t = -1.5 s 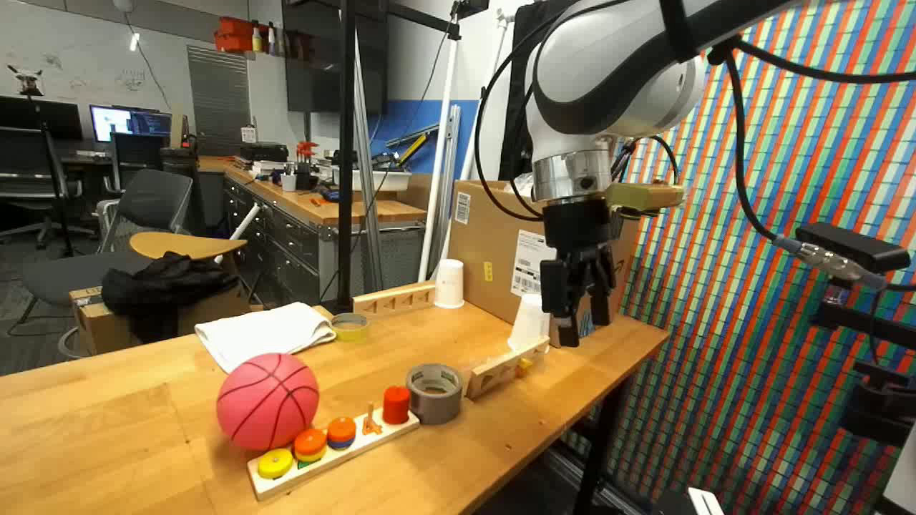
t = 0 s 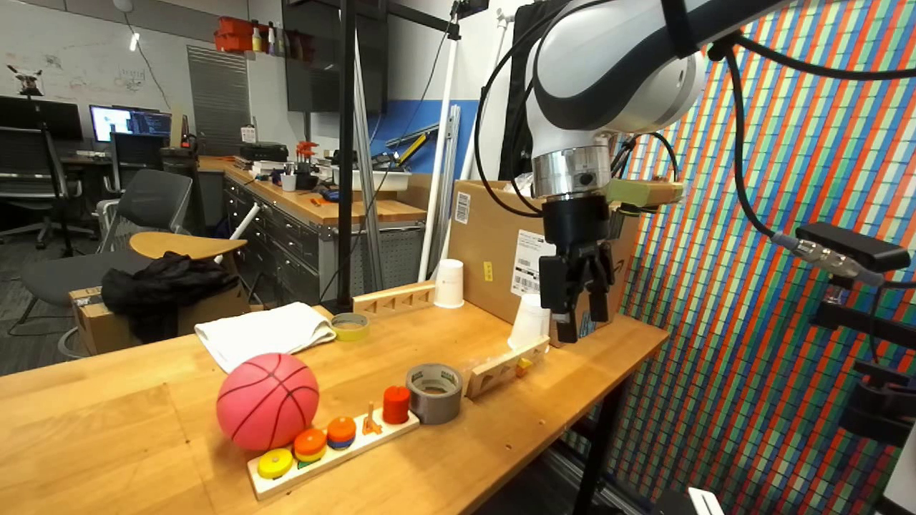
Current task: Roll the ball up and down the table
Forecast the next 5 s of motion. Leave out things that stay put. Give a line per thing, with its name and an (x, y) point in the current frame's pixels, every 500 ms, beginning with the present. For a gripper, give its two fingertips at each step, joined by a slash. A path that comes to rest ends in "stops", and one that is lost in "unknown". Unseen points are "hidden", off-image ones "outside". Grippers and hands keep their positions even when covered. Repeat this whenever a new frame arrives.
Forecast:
pink basketball: (268, 402) (268, 402) (268, 402) (268, 402) (268, 402) (268, 402) (268, 402) (268, 402) (268, 402) (268, 402) (292, 384)
gripper: (599, 320)/(571, 340) (599, 320)/(571, 340) (599, 323)/(571, 344) (544, 325)/(515, 349) (455, 337)/(421, 363) (366, 374)/(317, 427) (272, 411)/(195, 503) (144, 428)/outside (79, 414)/outside (179, 396)/(114, 457) (236, 388)/(185, 437)

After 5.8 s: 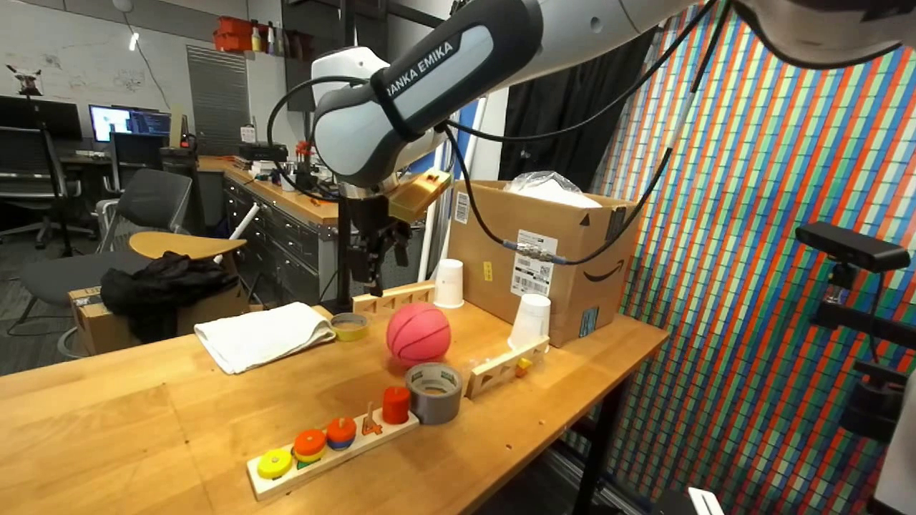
pink basketball: (418, 335) (465, 334) (504, 334) (498, 339) (493, 343) (497, 346) (494, 346) (474, 343) (464, 338) (469, 342) (485, 350)
wooden peg board: (510, 368) (516, 375) (522, 382) stops
gripper: (403, 265)/(380, 293) (385, 303)/(365, 344) (403, 326)/(388, 374) (430, 322)/(413, 366) (472, 322)/(455, 360) (506, 338)/(487, 372) (502, 339)/(483, 373) (462, 337)/(442, 374) (445, 320)/(425, 353) (429, 307)/(408, 340) (452, 297)/(433, 333)

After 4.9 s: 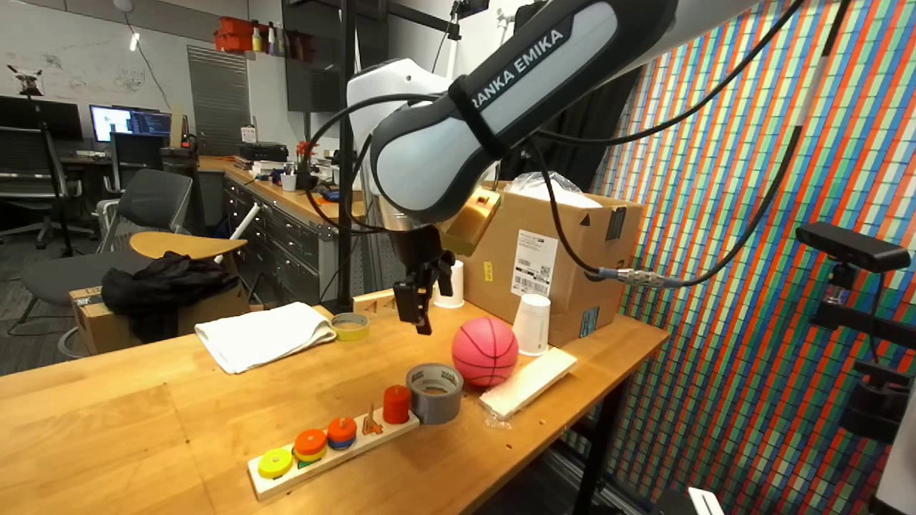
pink basketball: (485, 351) (487, 349) (488, 351) (488, 351) (489, 351) (484, 346) (437, 331) (364, 333) (306, 345) (330, 358) (353, 370)
gripper: (445, 295)/(425, 331) (501, 315)/(481, 353) (532, 339)/(513, 378) (523, 364)/(505, 406) (500, 371)/(482, 412) (492, 355)/(472, 392) (417, 292)/(391, 321) (410, 314)/(387, 343) (363, 386)/(335, 422) (313, 417)/(277, 466) (303, 423)/(266, 477)

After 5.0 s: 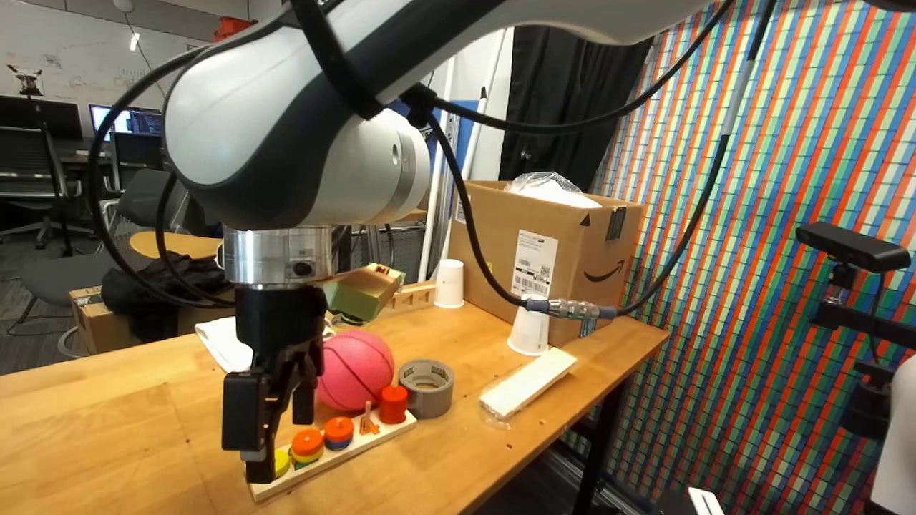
pink basketball: (353, 370) (349, 368) (355, 368) (366, 361) (380, 351) (391, 344) (394, 343) (398, 341) (368, 354) (321, 375) (309, 378)
gripper: (303, 423)/(266, 477) (298, 433)/(260, 490) (294, 430)/(257, 488) (288, 401)/(256, 451) (323, 380)/(300, 420) (424, 275)/(409, 304) (451, 244)/(436, 275) (418, 302)/(399, 339) (369, 334)/(344, 382) (348, 360)/(321, 417) (318, 401)/(285, 470)

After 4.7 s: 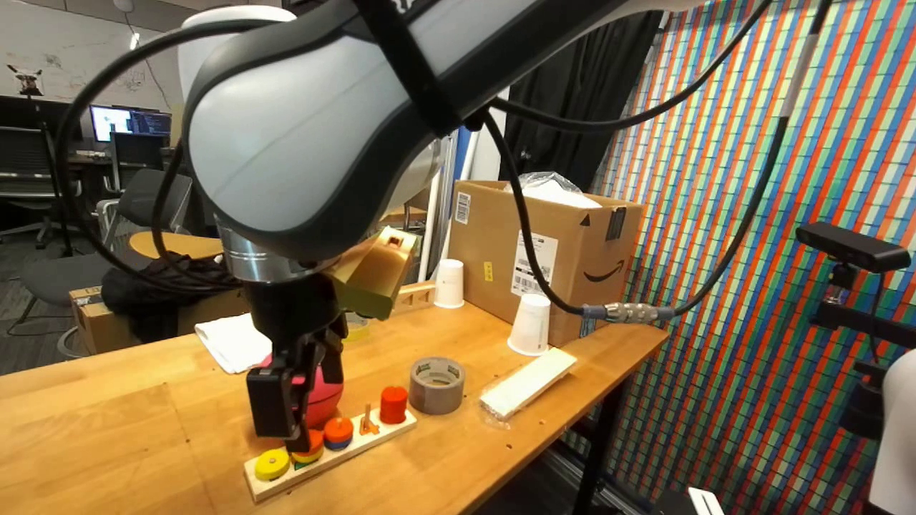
pink basketball: (299, 385) (318, 373) (338, 360) (364, 353) (346, 348) (333, 348) (336, 352) (379, 332) (438, 313) (479, 307) (459, 319)
gripper: (333, 381)/(303, 444) (308, 408)/(273, 480) (282, 412)/(243, 489) (253, 406)/(205, 475) (277, 380)/(234, 427) (281, 353)/(239, 389) (306, 355)/(265, 382) (383, 304)/(353, 324) (464, 235)/(438, 254) (441, 231)/(415, 254) (429, 250)/(401, 273)

